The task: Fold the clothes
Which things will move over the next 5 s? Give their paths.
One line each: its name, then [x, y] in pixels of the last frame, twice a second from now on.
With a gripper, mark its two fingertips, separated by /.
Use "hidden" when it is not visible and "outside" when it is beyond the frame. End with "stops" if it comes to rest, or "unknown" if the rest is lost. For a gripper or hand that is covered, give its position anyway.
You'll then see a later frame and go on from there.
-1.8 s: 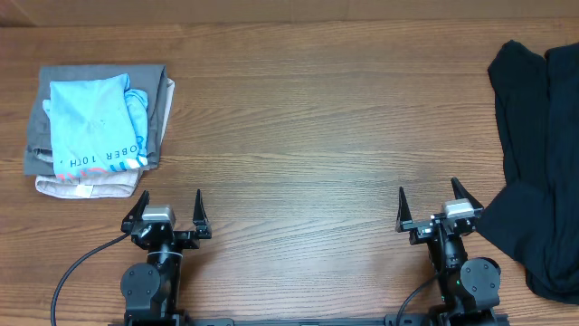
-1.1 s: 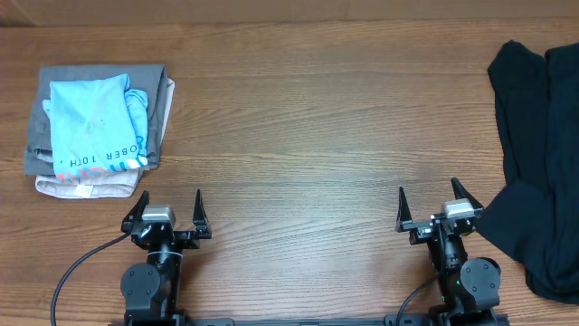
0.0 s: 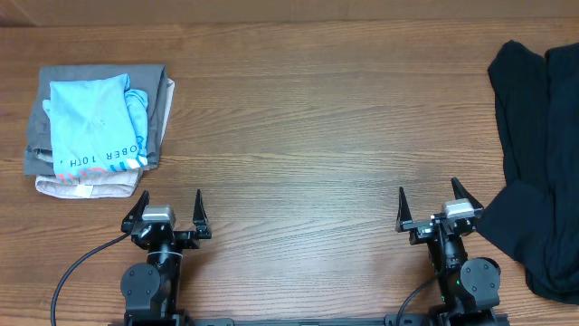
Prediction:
robot's right gripper: [402, 189]/[452, 180] [402, 189]/[452, 180] [402, 189]/[452, 180] [402, 189]/[452, 180] [402, 189]/[452, 180] [430, 188]/[488, 179] [514, 207]/outside [467, 139]/[533, 147] [464, 145]/[509, 162] [505, 177]/[527, 202] [487, 198]/[503, 220]

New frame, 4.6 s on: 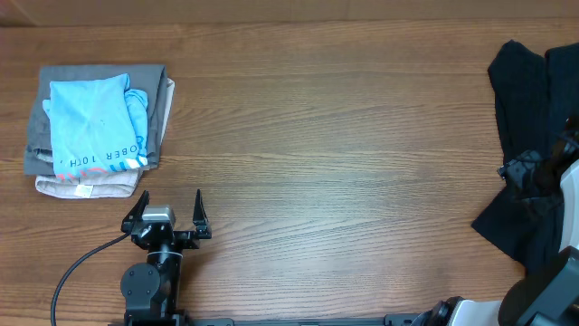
black shirt with white tag: [541, 172] [541, 172] [541, 172] [541, 172] [543, 165] [545, 156] [500, 146] [443, 136] [398, 129] stops
plain black garment: [563, 154] [563, 154] [563, 154] [563, 154] [561, 167] [559, 182] [550, 193] [539, 201] [530, 208] stops
robot's right gripper: [502, 180]/[524, 206] [485, 201]/[501, 223] [487, 209]/[499, 226] [493, 222]/[493, 222] [547, 164]/[547, 164] outside [496, 75]/[496, 75] [324, 68]/[324, 68] [247, 76]/[247, 76] [229, 75]/[248, 71] [363, 56]/[397, 64]

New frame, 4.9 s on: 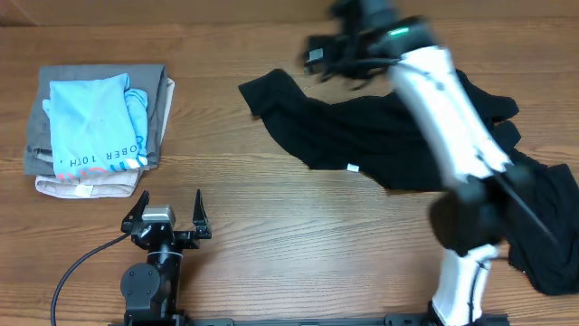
robot's left gripper: [148, 194]/[197, 191] [148, 194]/[197, 191] [148, 194]/[197, 191] [148, 194]/[197, 191] [148, 194]/[197, 191] [148, 194]/[197, 191] [148, 194]/[197, 191] [148, 194]/[197, 191] [148, 194]/[197, 191] [163, 187]/[212, 195] [176, 127]/[227, 135]
robot's right gripper: [303, 65]/[340, 68] [525, 113]/[525, 113] [508, 174]/[508, 174] [513, 174]/[513, 174] [542, 156]/[542, 156] [555, 166]/[555, 166] [570, 147]/[570, 147] [518, 88]/[520, 89] [434, 100]/[447, 106] [459, 111]/[475, 122] [461, 109]/[482, 122]

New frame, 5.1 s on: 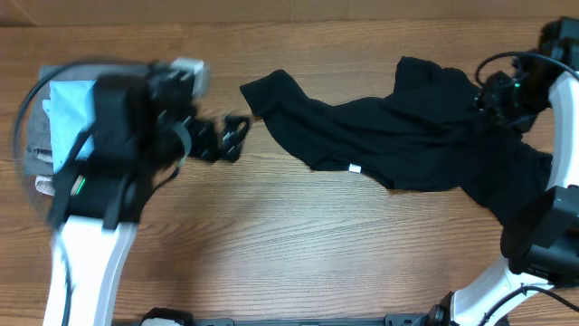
black shirt with white tag: [398, 129] [398, 129] [398, 129] [398, 129] [398, 129] [398, 129] [398, 129] [396, 128] [391, 127] [386, 125] [385, 125]
robot's left gripper: [198, 110]/[247, 119] [262, 95]/[269, 96] [264, 118]/[283, 121] [272, 115]/[272, 115] [257, 97]/[273, 99] [254, 92]/[254, 92] [259, 101]/[259, 101] [237, 83]/[237, 83] [206, 71]/[207, 71] [261, 66]/[261, 66] [284, 89]/[284, 89]
robot's right gripper: [470, 110]/[490, 124] [507, 118]/[525, 135] [507, 116]/[526, 133] [507, 115]/[526, 132] [507, 114]/[527, 132] [507, 114]/[527, 132] [500, 104]/[534, 136] stops

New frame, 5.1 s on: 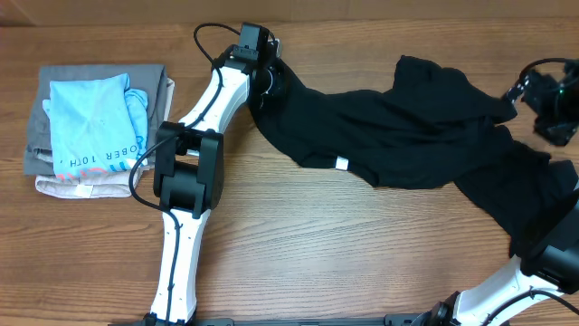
black shirt with white tag: [385, 125] [385, 125] [385, 125] [383, 125] [373, 123] [355, 119] [337, 115] stops
plain black garment: [527, 205] [527, 205] [527, 205] [534, 199] [543, 188] [540, 182] [537, 176] [537, 176] [537, 176] [541, 166] [544, 155]
robot's left gripper: [284, 89]/[284, 89] [284, 89]/[284, 89] [284, 89]/[284, 89] [280, 91]/[280, 91] [247, 72]/[248, 72] [227, 59]/[229, 59] [232, 18]/[233, 18] [251, 41]/[252, 41] [247, 57]/[250, 57] [244, 57]/[247, 56] [245, 60]/[245, 60]
robot's right gripper: [504, 95]/[538, 126] [514, 150]/[515, 150] [509, 185]/[509, 185] [524, 162]/[524, 162] [564, 174]/[564, 174] [568, 175]/[568, 176] [567, 162]/[575, 180] [540, 116]/[540, 117] [476, 137]/[476, 137] [484, 123]/[484, 123] [516, 100]/[517, 100]

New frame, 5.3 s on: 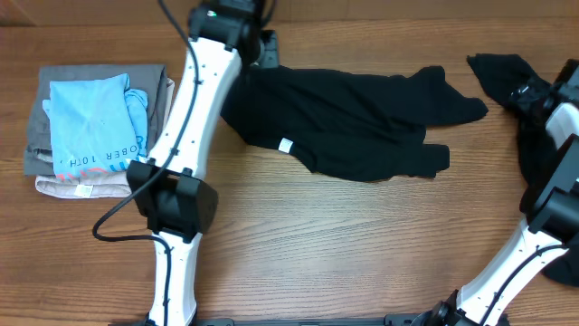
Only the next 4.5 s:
robot's left gripper: [266, 63]/[266, 63] [294, 93]/[308, 93] [220, 92]/[251, 85] [205, 94]/[234, 84] [205, 94]/[234, 85] [205, 96]/[233, 87] [203, 104]/[231, 97] [233, 108]/[244, 105] [315, 149]/[315, 149] [313, 168]/[314, 168]
robot's right gripper: [523, 90]/[554, 115] [492, 92]/[516, 120] [449, 138]/[465, 151] [432, 146]/[451, 161] [432, 154]/[433, 154] [425, 164]/[425, 164] [388, 215]/[388, 215] [392, 175]/[405, 182] [426, 152]/[460, 177] [426, 152]/[461, 177]

